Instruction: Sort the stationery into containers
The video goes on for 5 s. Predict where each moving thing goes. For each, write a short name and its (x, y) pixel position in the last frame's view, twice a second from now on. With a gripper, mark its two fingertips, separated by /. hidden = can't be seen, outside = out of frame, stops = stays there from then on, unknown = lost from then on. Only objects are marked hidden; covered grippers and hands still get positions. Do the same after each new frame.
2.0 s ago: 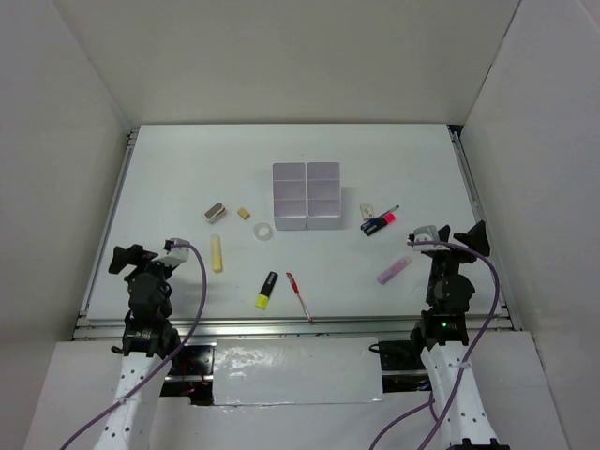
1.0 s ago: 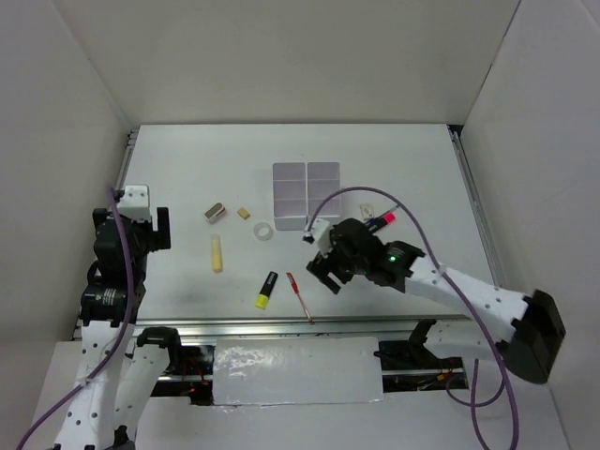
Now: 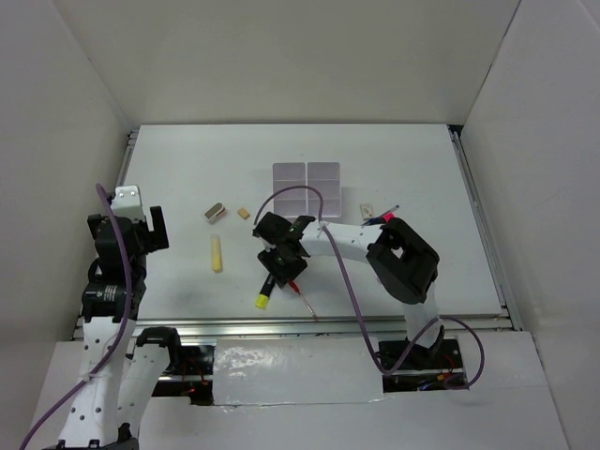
red pen: (301, 296) (301, 283) (301, 180) (297, 146) (297, 137) (294, 148) (297, 172) (299, 178) stops
robot's left gripper: (116, 229)/(154, 224) (118, 232)/(156, 227) (136, 223)/(173, 224) (148, 216)/(183, 220) (154, 215)/(188, 220) (156, 217)/(189, 222) (157, 218)/(190, 223) (156, 214)/(189, 220) stops
robot's right gripper: (281, 286)/(291, 278) (287, 278)/(287, 278) (296, 154)/(296, 154) (296, 130)/(296, 130) (300, 120)/(300, 120) (294, 132)/(294, 132) (285, 149)/(300, 143) (375, 106)/(383, 107) (390, 203)/(396, 206) stops

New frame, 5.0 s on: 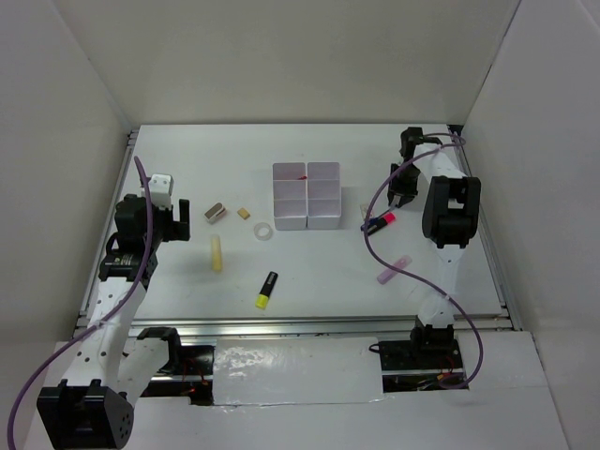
blue pen: (380, 217) (375, 225) (374, 227) (367, 212) (345, 227) (330, 245) (322, 250) (315, 248) (282, 155) (288, 154) (290, 162)
black highlighter with pink cap: (379, 224) (389, 231) stops
robot's left gripper: (152, 214)/(185, 218) (149, 216)/(183, 218) (150, 216)/(184, 219) (193, 180)/(216, 209) (321, 236)/(309, 264) (341, 256)/(325, 273) (337, 272)/(334, 273) (335, 272)/(333, 275) (290, 129)/(292, 131) (292, 127)/(294, 128) (292, 133)/(296, 136)
robot's right gripper: (390, 205)/(398, 207) (379, 208)/(380, 208) (374, 210)/(375, 210) (374, 181)/(374, 181) (340, 200)/(340, 200) (322, 218)/(323, 218) (317, 225)/(318, 226) (347, 170)/(364, 180) (390, 181)/(408, 186) (400, 206)/(420, 202) (403, 237)/(422, 222)

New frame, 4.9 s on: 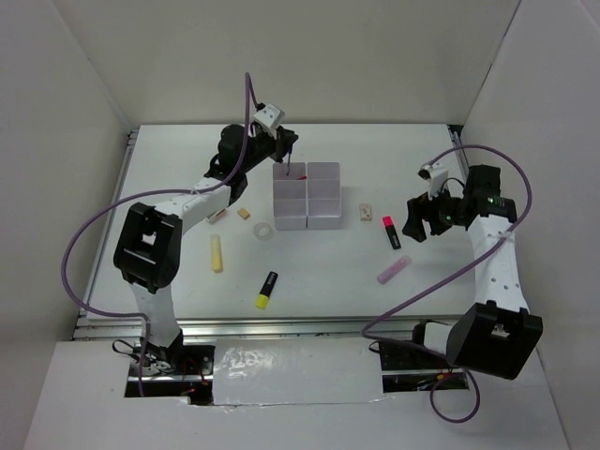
blue pen: (289, 159) (295, 173) stops
pastel pink highlighter: (394, 270) (394, 270) (394, 270) (394, 270) (396, 273) (368, 239) (348, 169) (329, 152) (326, 165) (327, 172) (326, 175)
robot's left gripper: (294, 133)/(296, 135) (282, 135)/(297, 147) (251, 119)/(272, 136) (217, 141)/(241, 154) (208, 144)/(232, 152) (193, 150)/(217, 156) (186, 170)/(210, 172) (185, 183)/(209, 184) (187, 193)/(211, 203) (194, 204)/(208, 231) (217, 239)/(203, 264)
robot's right gripper: (403, 231)/(423, 218) (397, 260)/(403, 242) (394, 271)/(391, 255) (387, 282)/(381, 263) (385, 282)/(381, 271) (356, 257)/(354, 249) (343, 155)/(348, 150) (329, 133)/(335, 130) (324, 151)/(330, 148) (320, 157)/(336, 147) (332, 156)/(351, 147)

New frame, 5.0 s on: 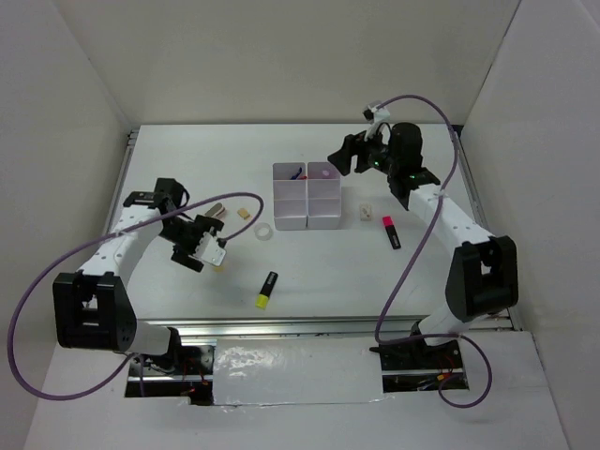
pastel yellow highlighter: (217, 253) hidden hidden hidden hidden (292, 190) (325, 153) (327, 148) (326, 152) (322, 159) (325, 171)
robot's left gripper: (215, 236)/(202, 262) (226, 257)/(207, 274) (225, 249)/(210, 263) (219, 262)/(208, 271) (242, 257)/(235, 263) (291, 195)/(289, 205) (332, 139)/(335, 147) (333, 137)/(336, 145) (328, 143)/(332, 150) (323, 150)/(326, 157) (318, 137)/(327, 153)
robot's right gripper: (329, 156)/(348, 147) (379, 155)/(400, 152) (388, 161)/(408, 159) (389, 163)/(407, 162) (389, 166)/(406, 165) (391, 173)/(408, 172) (400, 176)/(417, 177) (408, 182)/(425, 183) (411, 184)/(428, 185) (410, 190)/(427, 192) (400, 202)/(415, 202)

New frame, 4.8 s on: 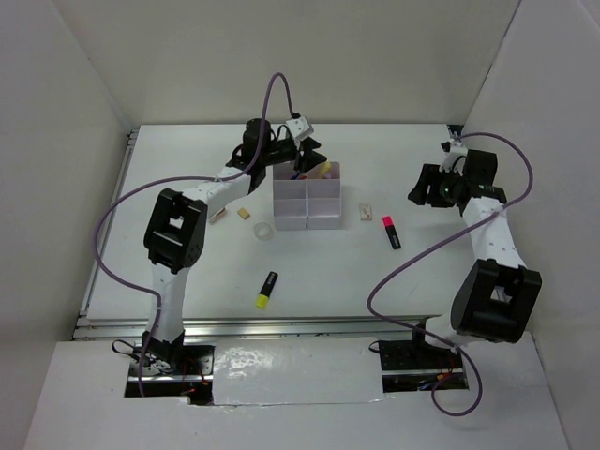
black highlighter with pink cap: (391, 233) (391, 233) (391, 233) (392, 234) (377, 193) (312, 178) (281, 179) (279, 176) (282, 180) (286, 191) (283, 191)
robot's left gripper: (320, 145)/(327, 158) (291, 108)/(305, 127) (223, 153)/(243, 166) (214, 164)/(235, 174) (198, 172)/(220, 179) (194, 174)/(216, 180) (189, 176)/(211, 181) (187, 179)/(209, 183) (189, 187)/(212, 192) (217, 198)/(230, 219) (248, 258)/(232, 276)
robot's right gripper: (409, 196)/(424, 197) (385, 217)/(400, 215) (382, 217)/(395, 213) (386, 225)/(393, 223) (374, 184)/(381, 181) (295, 164)/(301, 159) (271, 167)/(278, 162) (272, 164)/(279, 159) (273, 169)/(282, 163) (276, 164)/(293, 155) (362, 136)/(381, 133)

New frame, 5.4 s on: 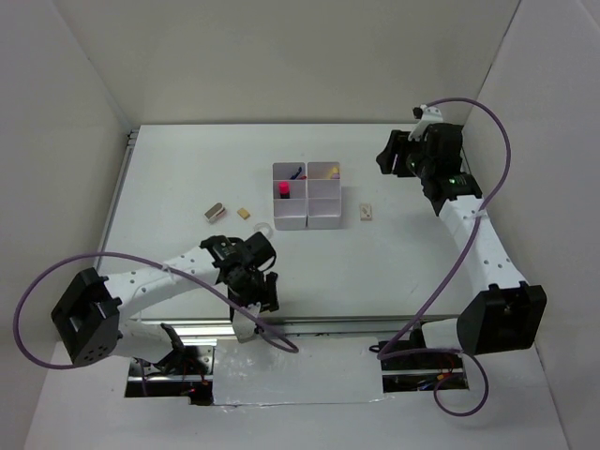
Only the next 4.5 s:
black highlighter with yellow cap: hidden hidden hidden (309, 277) (309, 220) (305, 166) (299, 165) (297, 172) (296, 182) (283, 196)
robot's left gripper: (275, 294)/(251, 301) (276, 297)/(252, 300) (271, 299)/(251, 301) (274, 304)/(264, 305) (323, 192)/(324, 205) (308, 160)/(313, 167) (297, 155)/(302, 162) (297, 164)/(302, 170) (294, 165)/(303, 176) (251, 137)/(260, 146)
robot's right gripper: (378, 157)/(396, 158) (381, 165)/(399, 165) (385, 165)/(403, 167) (385, 166)/(402, 167) (385, 173)/(402, 174) (390, 175)/(406, 177) (393, 177)/(409, 179) stops

